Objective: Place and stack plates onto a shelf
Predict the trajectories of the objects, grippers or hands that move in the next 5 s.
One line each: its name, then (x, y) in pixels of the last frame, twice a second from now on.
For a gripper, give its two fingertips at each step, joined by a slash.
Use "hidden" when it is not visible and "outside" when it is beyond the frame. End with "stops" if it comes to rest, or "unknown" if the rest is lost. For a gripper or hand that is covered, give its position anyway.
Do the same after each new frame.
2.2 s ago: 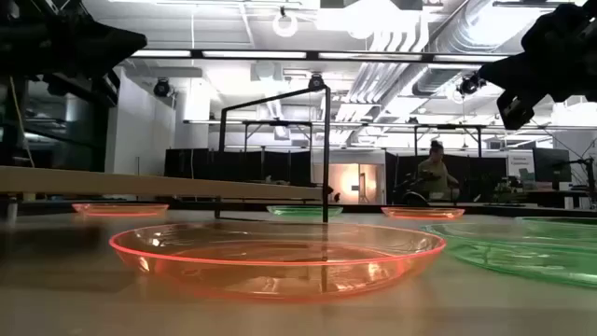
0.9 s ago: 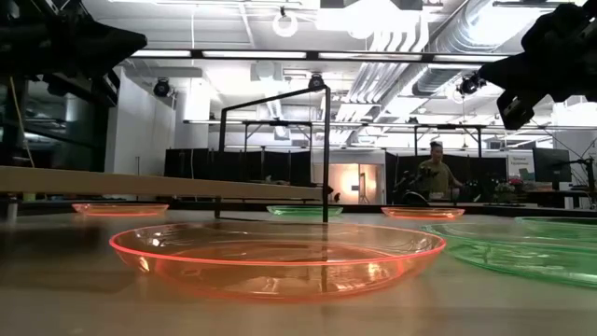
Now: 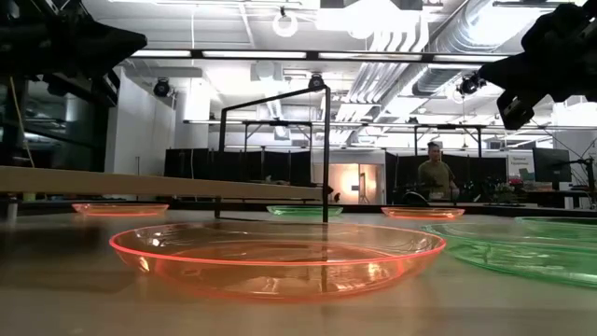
translucent orange plate: (423, 213) (423, 213) (423, 213) (423, 213) (423, 213) (423, 213) (419, 213) (406, 212) (386, 173) (356, 81) (298, 4)
robot's right gripper: (482, 73)/(482, 73) (482, 73)/(482, 73) (473, 55)/(473, 55) (452, 120)/(453, 122) (448, 176)/(460, 188) (456, 198)/(472, 205) (447, 213)/(461, 221) (445, 220)/(447, 221) (418, 182)/(418, 182) (387, 87)/(387, 87) (335, 14)/(335, 14)

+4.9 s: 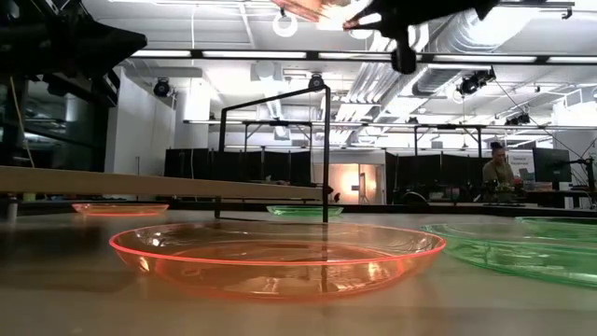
translucent orange plate: (308, 5) (261, 41) (226, 120) (216, 154) (216, 169) (216, 175) stops
translucent green plate: (576, 226) (576, 226) (576, 226) (576, 226) (576, 226) (576, 226) (576, 226) (576, 226) (576, 226) (571, 225) (544, 224)
robot's right gripper: (342, 24)/(342, 24) (323, 47)/(323, 47) (289, 147)/(289, 147) (273, 165)/(273, 165) (269, 165)/(272, 170) (257, 165)/(274, 187) (343, 113)/(369, 133) (526, 141)/(547, 142) outside outside (530, 240)/(533, 240)

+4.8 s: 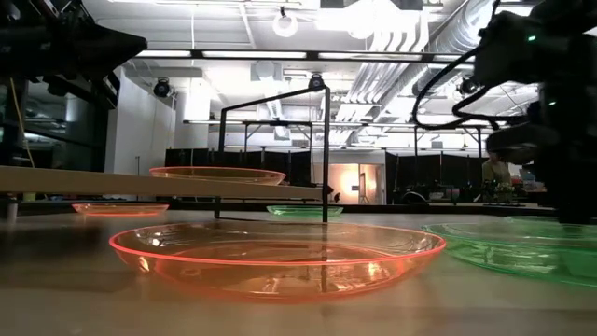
translucent green plate: (564, 225) (513, 222) (463, 220) (452, 219) (452, 219) (443, 216) (431, 212) (417, 175) (435, 108) (403, 91) (293, 68)
robot's right gripper: (571, 235)/(572, 235) (453, 224)/(453, 224) (448, 185)/(448, 185) (497, 193)/(519, 197) (486, 216)/(514, 226) (480, 215)/(502, 225) (482, 213)/(482, 213) (462, 160)/(462, 160) (475, 117)/(475, 117) (450, 106)/(450, 106) (367, 90)/(367, 90)

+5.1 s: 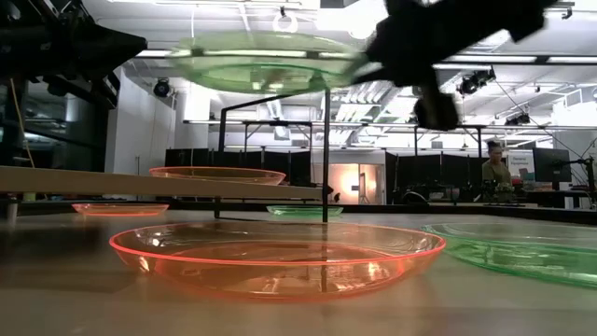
translucent green plate: (268, 63) (191, 93) (114, 123) (52, 146) (56, 159) stops
robot's left gripper: (146, 44)/(146, 44) (146, 44)/(146, 44) (146, 44)/(146, 44) (146, 44)/(146, 44) (146, 44)/(146, 44) (146, 44)/(146, 44) (147, 44)/(146, 44) (142, 5)/(142, 5) (136, 61)/(143, 51) (140, 149)/(151, 147) (147, 181)/(157, 180)
robot's right gripper: (337, 82)/(337, 82) (173, 86)/(173, 86) (150, 148)/(150, 148) (147, 145)/(147, 145) (130, 117)/(166, 155) (392, 110)/(416, 125) (431, 97)/(446, 129) (418, 74)/(429, 108) (415, 75)/(428, 108) (416, 76)/(428, 108) (417, 80)/(430, 112)

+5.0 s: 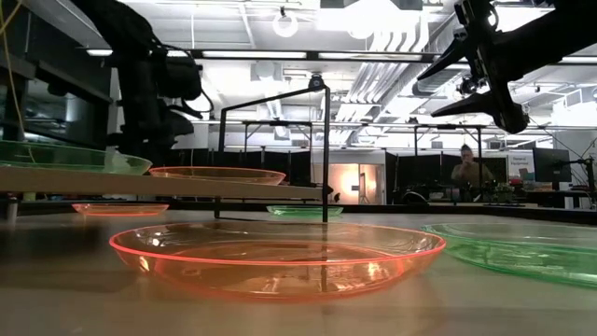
translucent orange plate: (120, 209) (120, 209) (120, 209) (124, 199) (148, 155) (174, 106) (199, 74) (219, 110) (231, 134) (226, 159) (222, 175)
robot's left gripper: (147, 181)/(157, 180) (146, 205)/(155, 206) (143, 211)/(150, 213) (146, 194)/(146, 194) (154, 110)/(154, 110) outside (164, 67)/(164, 67) (180, 113)/(180, 113) (198, 120)/(198, 120) (200, 129)/(193, 131) (184, 111)/(167, 112)
robot's right gripper: (417, 80)/(430, 112) (417, 81)/(431, 113) (417, 81)/(430, 113) (418, 82)/(431, 114) (418, 84)/(432, 115) (419, 83)/(432, 115) (419, 84)/(433, 116) (422, 91)/(437, 122) (422, 91)/(437, 122) (423, 91)/(437, 122) (419, 81)/(433, 114)

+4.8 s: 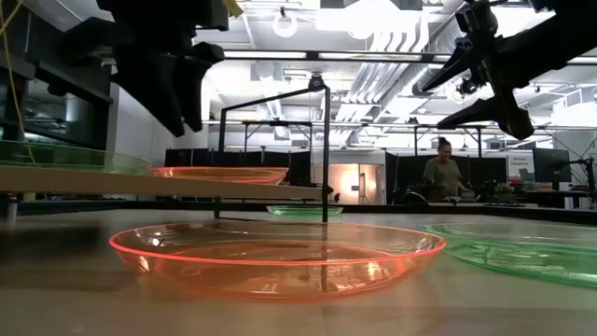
translucent green plate: (305, 211) (305, 211) (305, 211) (305, 211) (301, 211) (295, 212) (295, 212) (290, 211) (283, 197) (279, 155) (279, 111)
robot's left gripper: (197, 130)/(183, 134) (215, 12)/outside (195, 3)/outside (199, 8)/outside (195, 0)/outside outside stops
robot's right gripper: (422, 91)/(437, 122) (402, 82)/(418, 112) (347, 166)/(370, 179) (324, 208)/(346, 217) (335, 197)/(336, 197) (382, 161)/(382, 161) (341, 187)/(353, 193) (312, 211)/(327, 217) (308, 203)/(308, 203) (307, 136)/(307, 136) (300, 52)/(300, 52)

